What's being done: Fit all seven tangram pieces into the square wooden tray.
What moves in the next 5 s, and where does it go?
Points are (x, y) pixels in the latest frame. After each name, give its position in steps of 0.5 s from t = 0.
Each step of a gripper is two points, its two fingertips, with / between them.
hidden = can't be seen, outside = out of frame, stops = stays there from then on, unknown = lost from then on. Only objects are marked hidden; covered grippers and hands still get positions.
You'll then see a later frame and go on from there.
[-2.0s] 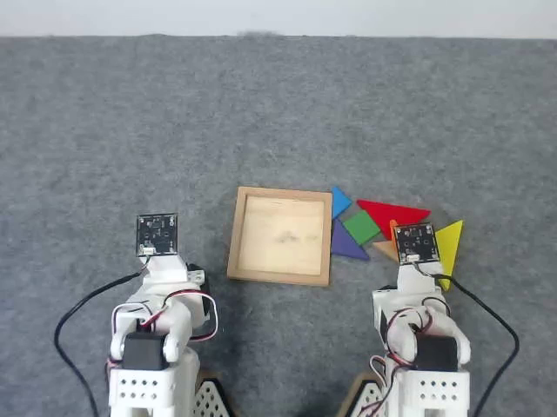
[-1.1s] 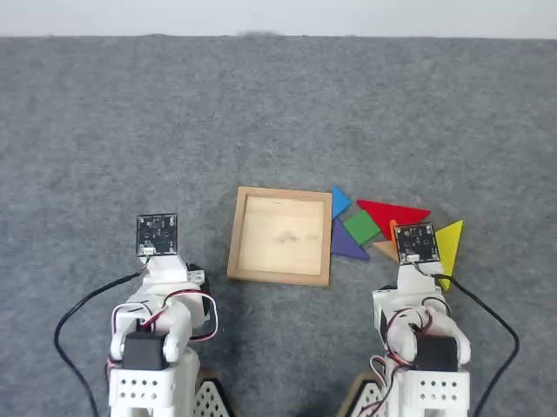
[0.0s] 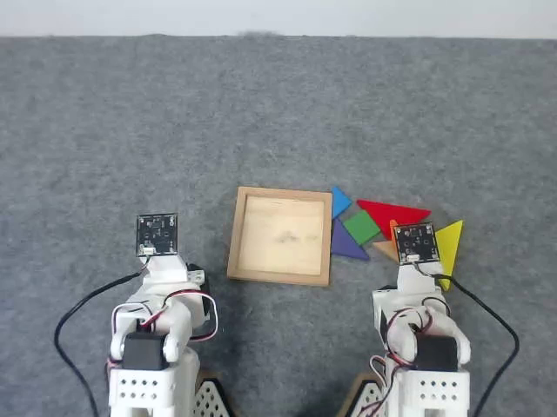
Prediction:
large red triangle: (393, 217) (393, 217) (393, 217) (393, 217) (393, 217) (393, 217) (393, 217) (393, 217) (393, 217) hidden (407, 211)
green square: (361, 228) (361, 228) (361, 228) (361, 228) (361, 228) (361, 228) (361, 228) (361, 228) (361, 228) (361, 228) (376, 219)
orange parallelogram: (403, 242) (403, 242) (403, 242) (403, 242) (403, 242) (403, 242) (403, 242) (403, 242) (403, 242) hidden (409, 254)
right gripper: (406, 281)/(412, 280) (406, 281)/(412, 280) (406, 281)/(412, 280) (406, 281)/(412, 280) (406, 281)/(412, 280) (406, 281)/(412, 280) (424, 276)/(429, 275) (417, 246)/(422, 244) (400, 223)/(410, 217) (381, 230)/(404, 207) (403, 228)/(422, 204)

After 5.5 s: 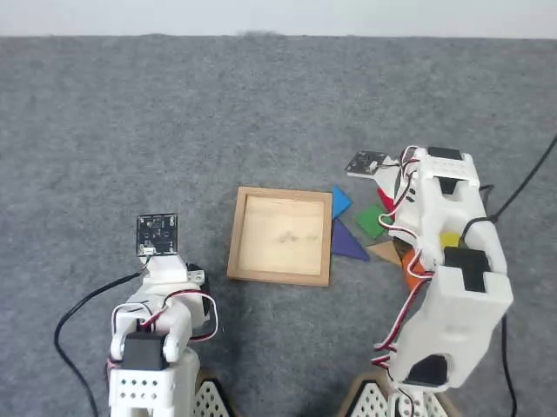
large red triangle: (407, 211) (408, 210) (410, 211) (409, 215) (409, 217) (410, 221) (407, 225) (407, 228) (409, 228) (409, 226) (403, 227)
green square: (373, 222) (373, 222) (371, 221) (367, 220) (367, 220) (363, 221) (353, 223) stops
small tan triangle: (386, 252) (386, 252) (386, 252) (386, 252) (386, 252) (386, 252) (386, 252) (388, 255) (390, 265) stops
right gripper: (408, 236)/(419, 206) (406, 228)/(419, 206) (403, 221)/(421, 205) (395, 217)/(419, 202) (393, 218)/(418, 202) (399, 222)/(423, 206) (388, 228)/(412, 210) (391, 235)/(413, 215) (395, 239)/(414, 218) (397, 233)/(415, 215) (388, 231)/(409, 214)

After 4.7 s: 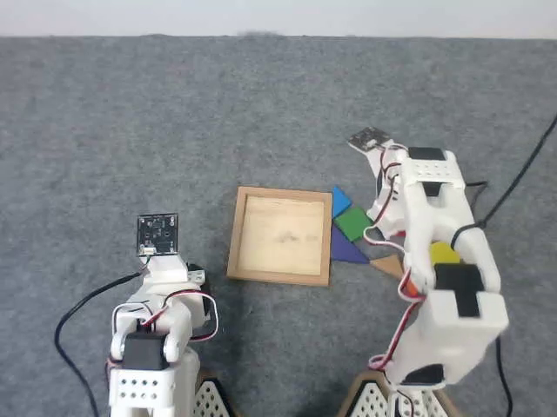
large red triangle: (409, 225) (399, 228) (406, 226) (406, 225) hidden hidden hidden hidden (283, 212) stops
right gripper: (397, 230)/(416, 214) (382, 232)/(404, 214) (393, 226)/(406, 214) (397, 222)/(404, 215) (348, 226)/(354, 218) (300, 227)/(305, 219) (289, 222)/(294, 209) (300, 216)/(306, 199) (380, 231)/(394, 222) (421, 244)/(444, 243) (432, 243)/(458, 248)

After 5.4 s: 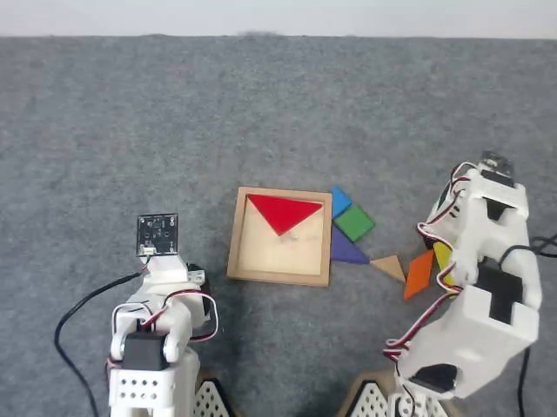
large yellow triangle: (453, 256) (448, 249) (401, 228) (318, 213) (292, 215) (299, 228) (305, 237) (302, 239) (297, 240) stops
orange parallelogram: (419, 275) (409, 272) (394, 269) (394, 269) (394, 269) (394, 269) hidden hidden hidden (397, 268) (397, 268)
small tan triangle: (390, 266) (385, 264) (379, 261) hidden (379, 261) (379, 261) (379, 261) hidden hidden hidden hidden
right gripper: (444, 243)/(469, 253) (446, 240)/(455, 244) (398, 220)/(408, 222) (316, 210)/(326, 208) (291, 213)/(301, 211) (292, 221)/(307, 218) (300, 229)/(318, 224) (302, 234)/(318, 228) (297, 239)/(312, 232) stops

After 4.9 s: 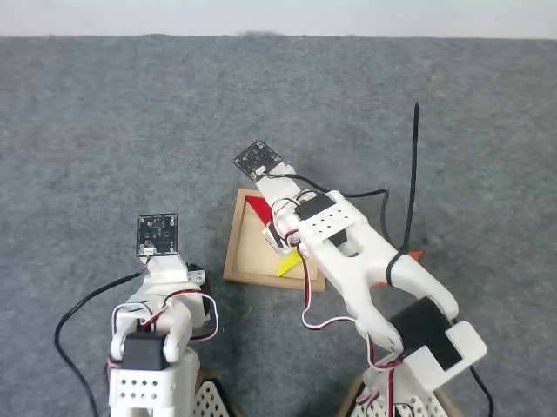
square wooden tray: (278, 239) (278, 239) (278, 239) (278, 239) (278, 239) (277, 239) (273, 239) (287, 244) (303, 248) (294, 248) (282, 249)
large red triangle: (280, 215) (280, 215) (280, 215) (280, 215) (280, 215) (279, 215) (275, 215) (282, 218) (292, 222) (285, 223) (274, 224)
large yellow triangle: (293, 242) (305, 242) (305, 242) (305, 242) (301, 244) (283, 253) (281, 254) (301, 256) (320, 260) (302, 264) (287, 266)
purple triangle: hidden hidden hidden (345, 248) (345, 248) hidden hidden hidden (367, 248) hidden hidden
orange parallelogram: (397, 268) (397, 268) (397, 268) (397, 268) hidden (397, 268) hidden (407, 268) hidden hidden (409, 267)
right gripper: (294, 244)/(307, 234) (303, 241)/(316, 232) (300, 236)/(314, 228) (306, 235)/(319, 228) (332, 247)/(345, 240) (315, 254)/(328, 246) (312, 253)/(325, 245) (325, 248)/(338, 242) (340, 252)/(354, 248) (329, 268)/(343, 262) (317, 276)/(330, 268)

